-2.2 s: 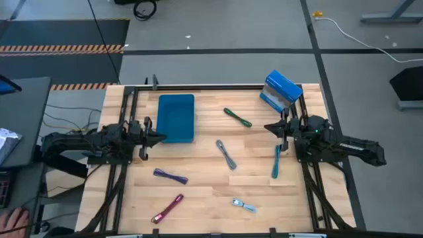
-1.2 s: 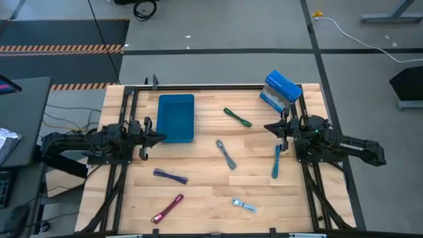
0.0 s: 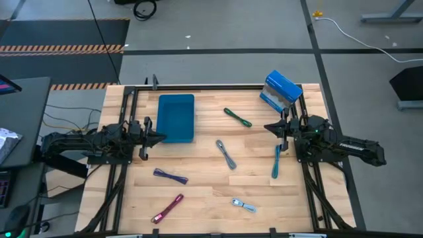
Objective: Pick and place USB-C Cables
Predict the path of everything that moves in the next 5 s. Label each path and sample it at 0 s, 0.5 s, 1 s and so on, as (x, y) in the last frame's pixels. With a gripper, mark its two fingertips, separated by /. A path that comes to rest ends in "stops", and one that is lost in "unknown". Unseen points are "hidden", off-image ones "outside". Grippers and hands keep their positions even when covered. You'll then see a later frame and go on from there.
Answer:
robot's left gripper: (167, 136)/(167, 137) (166, 135)/(165, 136) (168, 135)/(168, 141) (173, 142)/(172, 152) (167, 159)/(165, 167) (166, 167)/(163, 176) (166, 167)/(164, 176) (167, 167)/(165, 176) (166, 166)/(164, 175) (166, 169)/(164, 176) (165, 169)/(165, 170)
robot's right gripper: (264, 126)/(264, 126) (265, 123)/(265, 122) (272, 117)/(272, 117) (275, 115)/(275, 115) (269, 120)/(269, 120) stops

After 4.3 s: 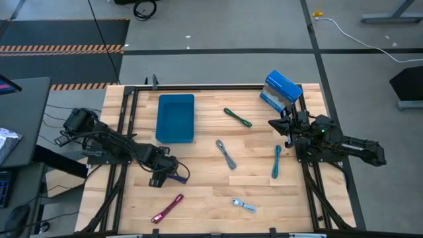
purple coiled cable: (171, 176) hidden hidden hidden (172, 130) (175, 134) stops
robot's left gripper: (166, 167)/(165, 175) (165, 171)/(165, 172) (167, 156)/(167, 157) (164, 128)/(164, 128) (167, 129)/(167, 130) (169, 124)/(169, 132) (172, 140)/(173, 149) (168, 175)/(170, 183) (171, 198)/(173, 205) (171, 199)/(174, 207) (174, 199)/(174, 203)

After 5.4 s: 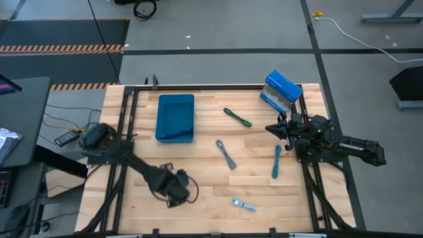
magenta coiled cable: hidden hidden hidden (173, 184) (170, 165) (175, 134) (176, 121) (173, 125) (174, 129) stops
robot's left gripper: (175, 187)/(175, 187) (180, 176)/(180, 177) (178, 178)/(178, 188) (178, 177)/(178, 184) (177, 168)/(177, 169) (183, 134)/(183, 134) (183, 119)/(183, 120) (179, 125)/(179, 127) (188, 117)/(188, 122) (221, 118)/(221, 124) (220, 130)/(220, 135)
robot's right gripper: (266, 128)/(266, 127) (266, 128)/(266, 128) (266, 125)/(266, 125) (267, 119)/(267, 119) (272, 111)/(272, 111) (280, 102)/(281, 102) (282, 100)/(282, 100) (282, 100)/(282, 100) (278, 103)/(279, 101) (265, 107)/(268, 103) (245, 109)/(248, 104)

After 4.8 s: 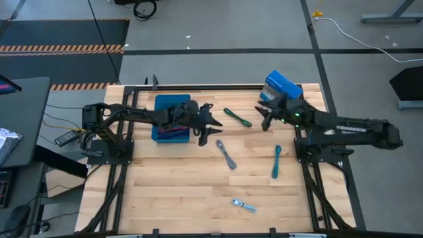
green coiled cable: (238, 117) (238, 117) (238, 117) (235, 115) (210, 103) (200, 97) (202, 105) (203, 112) (202, 116) stops
robot's left gripper: (223, 126)/(222, 131) (217, 136)/(217, 141) (216, 143)/(216, 149) (216, 142)/(216, 148) (214, 143)/(214, 149) (212, 147)/(213, 152) (208, 137)/(209, 143) (193, 116)/(195, 124) (188, 105)/(193, 117) (190, 105)/(194, 115) (189, 110)/(189, 110)
robot's right gripper: (254, 106)/(257, 102) (241, 116)/(244, 111) (242, 125)/(245, 121) (242, 119)/(242, 118) (214, 107)/(215, 106) (205, 101)/(205, 100) (210, 110)/(210, 110) (212, 118)/(212, 118) (212, 119)/(212, 119) (211, 123)/(211, 122) (209, 123)/(209, 121)

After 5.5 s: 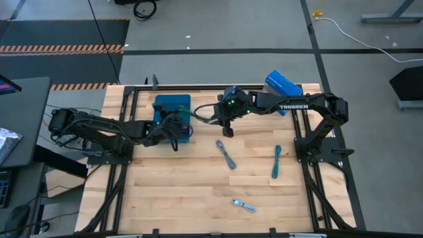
green coiled cable: (194, 115) (171, 106) (169, 114) (171, 119) stops
teal coiled cable: (276, 161) (276, 161) (276, 161) (276, 161) (276, 161) (276, 161) (276, 161) (276, 161) (274, 160) (262, 152) (243, 143)
robot's left gripper: (178, 108)/(178, 109) (161, 109)/(162, 109) (162, 115)/(164, 117) (169, 112)/(174, 118) (199, 130)/(199, 138) (209, 142)/(207, 150) (217, 149)/(214, 156) (218, 155)/(216, 160) (216, 157)/(214, 162) (221, 144)/(221, 149) (225, 132)/(226, 140)
robot's right gripper: (210, 125)/(210, 122) (214, 128)/(214, 124) (215, 128)/(214, 125) (216, 128)/(216, 125) (247, 141)/(248, 137) (272, 158)/(274, 154) (271, 163)/(275, 160) (275, 164)/(282, 160) (274, 165)/(277, 163) (260, 153)/(261, 152) (241, 146)/(241, 145)

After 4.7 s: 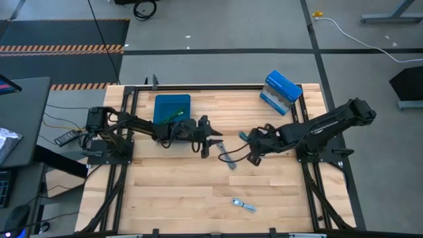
teal coiled cable: (251, 143) (238, 143) (233, 143) (232, 143) (231, 143) (230, 140) (216, 133) (195, 123) (173, 114) stops
robot's left gripper: (223, 137)/(224, 142) (227, 130)/(228, 140) (228, 135)/(228, 145) (228, 140)/(228, 141) (228, 138)/(228, 139) (228, 138)/(228, 139) (215, 121)/(216, 121) (192, 110)/(192, 111) (179, 101)/(180, 101) (172, 103)/(172, 103) (171, 109)/(176, 112)
robot's right gripper: (250, 146)/(251, 145) (238, 145)/(238, 144) (232, 145)/(233, 144) (231, 149)/(231, 147) (230, 146)/(231, 143) (231, 147)/(232, 143) (238, 145)/(239, 141) (232, 141)/(232, 137) stops

